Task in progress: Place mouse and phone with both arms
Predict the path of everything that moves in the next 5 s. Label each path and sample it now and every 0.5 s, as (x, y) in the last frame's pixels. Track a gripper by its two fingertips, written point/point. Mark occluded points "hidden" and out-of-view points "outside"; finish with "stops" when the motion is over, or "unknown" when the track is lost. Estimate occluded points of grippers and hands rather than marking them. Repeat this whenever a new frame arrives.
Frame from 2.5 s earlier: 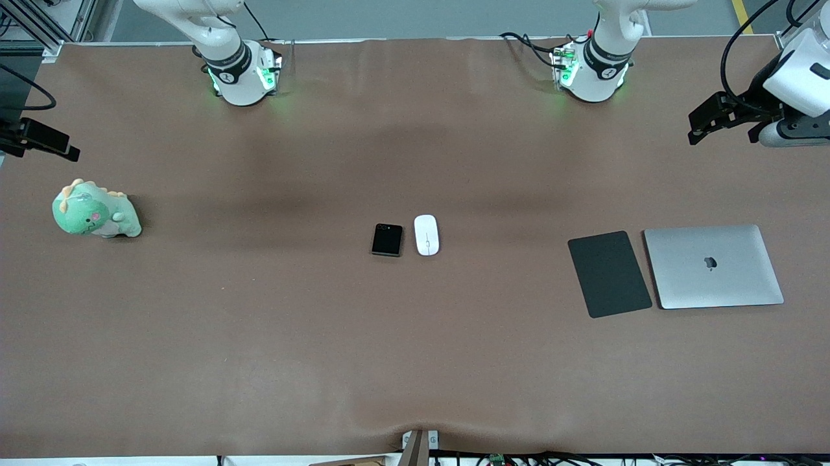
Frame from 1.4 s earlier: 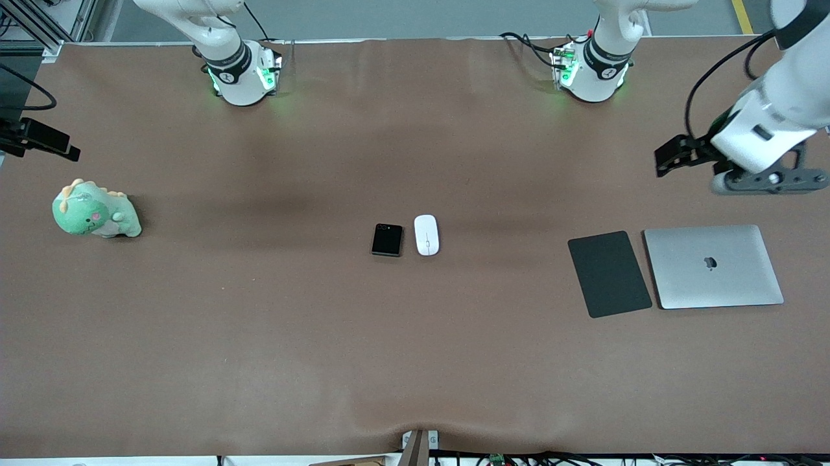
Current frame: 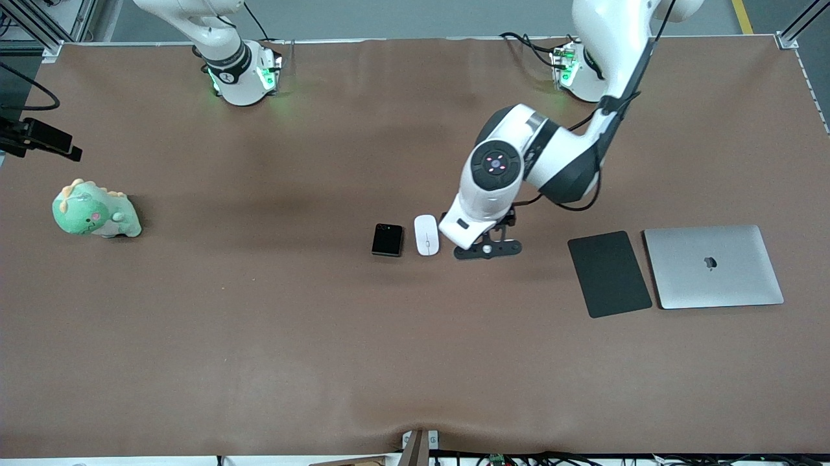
white computer mouse: (427, 234) hidden hidden hidden hidden hidden hidden (587, 265) (594, 268) (603, 272) (611, 276)
robot's left gripper: (454, 231)/(493, 227) (423, 242)/(458, 237) (410, 241)/(443, 235) (415, 241)/(441, 236) (415, 244)/(436, 240) (453, 261)/(476, 256) (511, 267)/(536, 261) (562, 271)/(587, 267) (603, 279)/(627, 276) stops
robot's right gripper: (28, 152)/(79, 156) (28, 152)/(79, 156) (28, 152)/(79, 156) (27, 152)/(79, 156) (33, 154)/(85, 156) (37, 159)/(90, 161) (53, 177)/(104, 178) (80, 208)/(129, 206) (115, 241)/(162, 237) (170, 246)/(214, 246) (229, 251)/(270, 254)

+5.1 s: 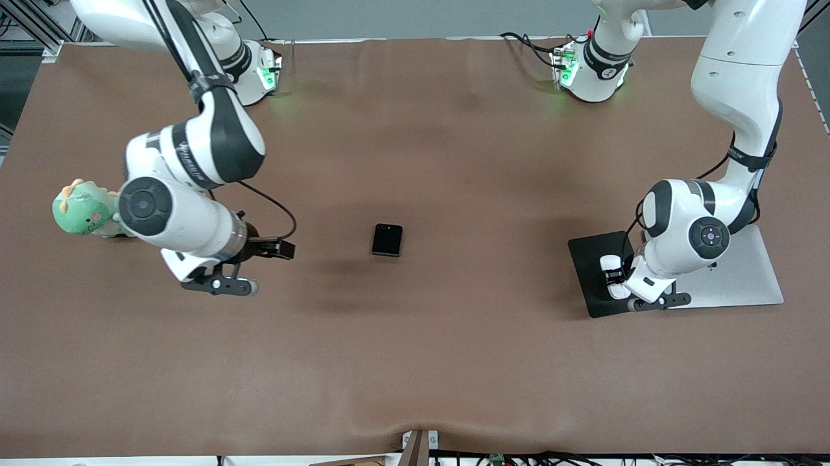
small black phone: (386, 239) (386, 239) (386, 239) (386, 239) (386, 239) (386, 239) (386, 239) (377, 240) (345, 240) (308, 236) (271, 233)
robot's left gripper: (604, 283)/(625, 280) (600, 285)/(620, 282) (599, 285)/(620, 283) (596, 288)/(628, 283) (614, 283)/(650, 279) (656, 249)/(700, 247) (696, 200)/(749, 199) (694, 172)/(750, 173) stops
robot's right gripper: (248, 251)/(288, 255) (282, 257)/(321, 258) (317, 257)/(354, 258) (338, 256)/(373, 258) (361, 247)/(395, 249) (369, 241)/(402, 244) (372, 242)/(402, 245) (369, 240)/(396, 243) (330, 240)/(358, 247) (296, 235)/(325, 243) (251, 235)/(278, 242)

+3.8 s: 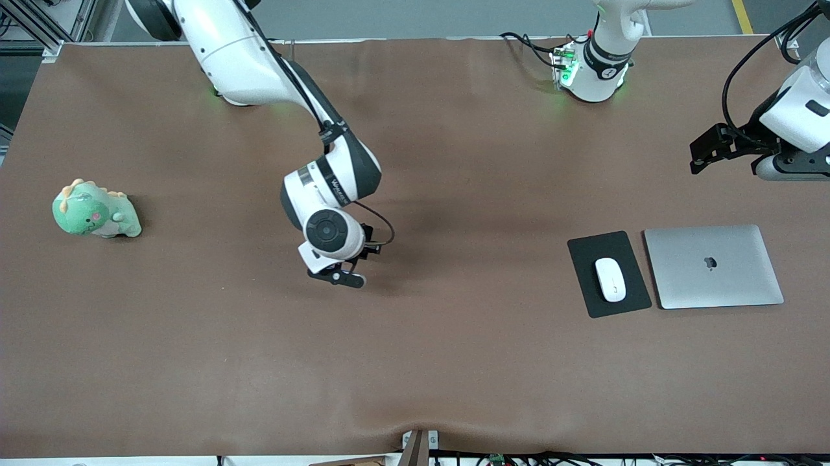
small black phone: (358, 241) (321, 238) (284, 234) (250, 232) (227, 232) (204, 230) (188, 227) stops
robot's right gripper: (342, 241)/(370, 247) (309, 235)/(337, 243) (266, 236)/(294, 244) (236, 232)/(264, 239) (212, 234)/(239, 239) (190, 233)/(216, 236) (173, 230)/(198, 233) (179, 231)/(204, 232) (170, 231)/(201, 232) (144, 251)/(179, 249) (87, 254)/(128, 253)

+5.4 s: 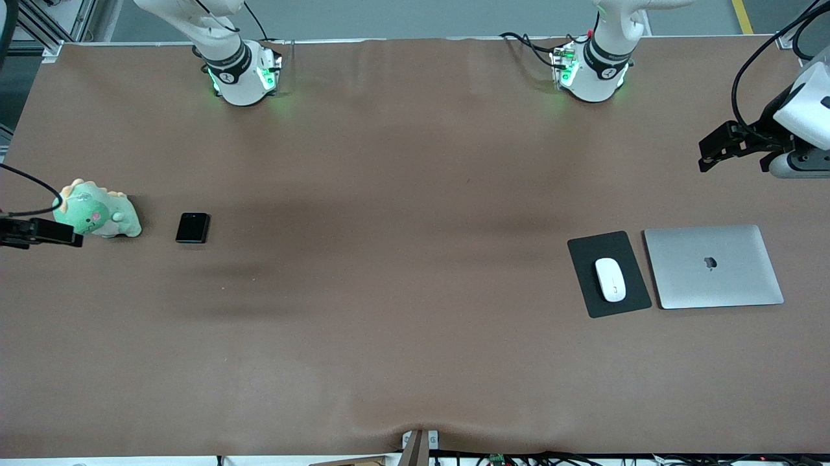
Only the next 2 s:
robot's right gripper: (32, 244)/(81, 242) outside/(50, 192) (17, 145)/(70, 143) (32, 149)/(84, 148) (27, 150)/(80, 150)

